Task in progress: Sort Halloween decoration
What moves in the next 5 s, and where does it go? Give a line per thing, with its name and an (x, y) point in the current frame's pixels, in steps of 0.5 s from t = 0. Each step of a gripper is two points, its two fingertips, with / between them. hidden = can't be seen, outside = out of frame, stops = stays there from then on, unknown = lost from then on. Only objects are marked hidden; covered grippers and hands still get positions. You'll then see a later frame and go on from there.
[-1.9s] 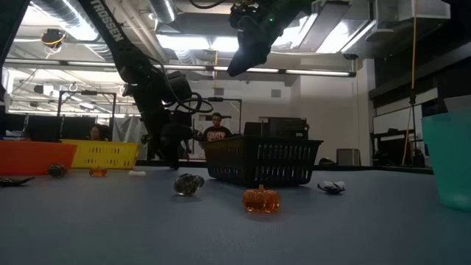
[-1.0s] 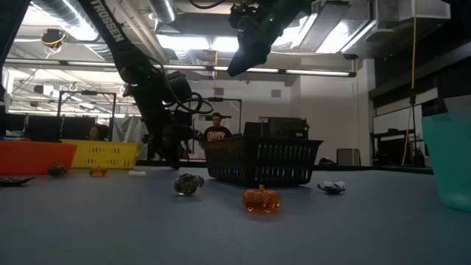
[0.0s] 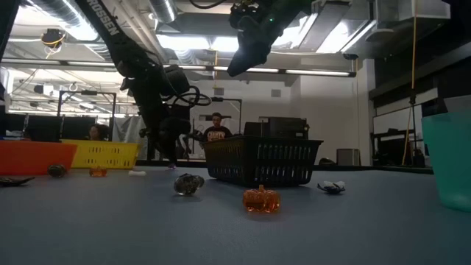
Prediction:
small purple decoration: (172, 167) (172, 167) (172, 167) (172, 167) (173, 165) (176, 153) hidden hidden hidden hidden hidden
robot's left gripper: (174, 160)/(175, 161) (174, 160)/(177, 160) (172, 166)/(176, 167) (174, 166)/(175, 166) (174, 166)/(174, 166) (178, 152)/(178, 152) (160, 125)/(160, 125) (114, 126)/(115, 126) (115, 127)/(119, 126) (141, 120)/(143, 116) (126, 112)/(119, 106)
robot's right gripper: (229, 66)/(232, 70) (229, 66)/(232, 70) (229, 66)/(232, 70) (229, 66)/(232, 70) (229, 66)/(232, 70) (229, 66)/(232, 70) (229, 66)/(232, 70) (229, 66)/(232, 70) (229, 66)/(232, 70) (248, 70)/(249, 74) (287, 77)/(282, 83)

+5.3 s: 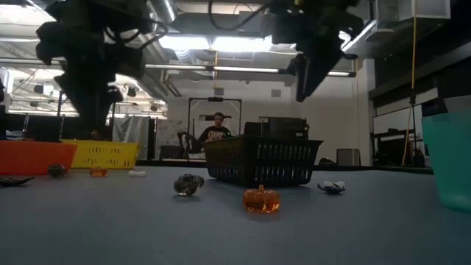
orange translucent pumpkin: (98, 172) (98, 172) (98, 172) (99, 172) (100, 172) (102, 172) (97, 169) (75, 151) (53, 134) hidden hidden
robot's left gripper: (102, 131)/(94, 126) (107, 158)/(97, 155) (105, 172)/(95, 170) (102, 176)/(92, 176) (100, 177)/(94, 177) (98, 177)/(94, 177) (103, 173)/(99, 173) (119, 138)/(116, 137) (42, 117)/(38, 116) (41, 119)/(32, 118) (56, 122)/(45, 120)
robot's right gripper: (305, 88)/(299, 94) (307, 103)/(302, 108) (295, 99)/(291, 104) stops

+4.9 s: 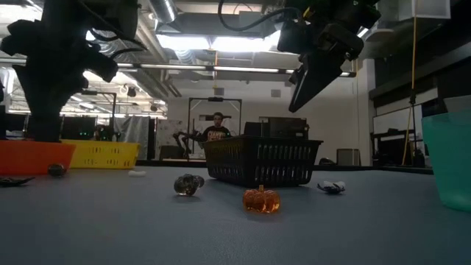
smoky translucent skull: (57, 171) (57, 171) (57, 171) (57, 171) (57, 171) (56, 171) (55, 171) (55, 171) (82, 139) (48, 68) hidden
robot's left gripper: (50, 121)/(38, 119) (92, 123)/(86, 117) (103, 113)/(80, 107) (78, 154)/(47, 153) (72, 174)/(41, 176) (67, 175)/(44, 176) (65, 175)/(49, 176) (62, 175)/(52, 176) (92, 145)/(84, 144) outside outside

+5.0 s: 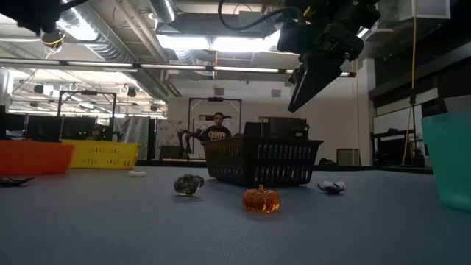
smoky translucent skull: (188, 185) (188, 185) (188, 185) (188, 185) (188, 185) (188, 185) (189, 185) (190, 185) (181, 141) hidden hidden
robot's left gripper: outside outside (4, 65)/outside (168, 60)/(161, 45) (212, 123)/(203, 114) (197, 190)/(185, 195) (192, 197)/(184, 200) (190, 199)/(185, 201) (191, 156)/(185, 155) (135, 80)/(129, 74) outside

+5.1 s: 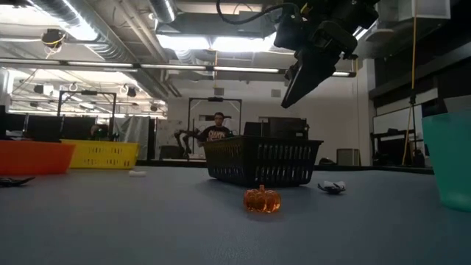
robot's left gripper: outside outside outside outside (48, 77)/(41, 55) (105, 85)/(104, 73) (114, 87)/(113, 77) stops
robot's right gripper: (287, 95)/(283, 100) (288, 95)/(284, 100) (288, 95)/(284, 100) (305, 105)/(300, 109) (329, 106)/(321, 112) (361, 95)/(348, 104) (363, 117)/(352, 120) (337, 141)/(330, 144) (336, 151)/(330, 153) (337, 156)/(330, 156) (333, 151)/(323, 150)

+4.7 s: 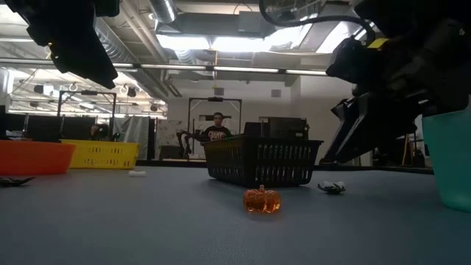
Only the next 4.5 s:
small white bone: (334, 185) (334, 185) (334, 185) (334, 185) (334, 185) (333, 185) (332, 185) (346, 160) (380, 117) (458, 47)
robot's right gripper: (333, 151)/(326, 151) (333, 153)/(321, 151) (340, 155)/(323, 154) (343, 178)/(325, 174) (341, 181)/(325, 178) (334, 180)/(331, 179) (334, 180)/(331, 179) (350, 163)/(347, 162) (376, 111)/(371, 112) outside

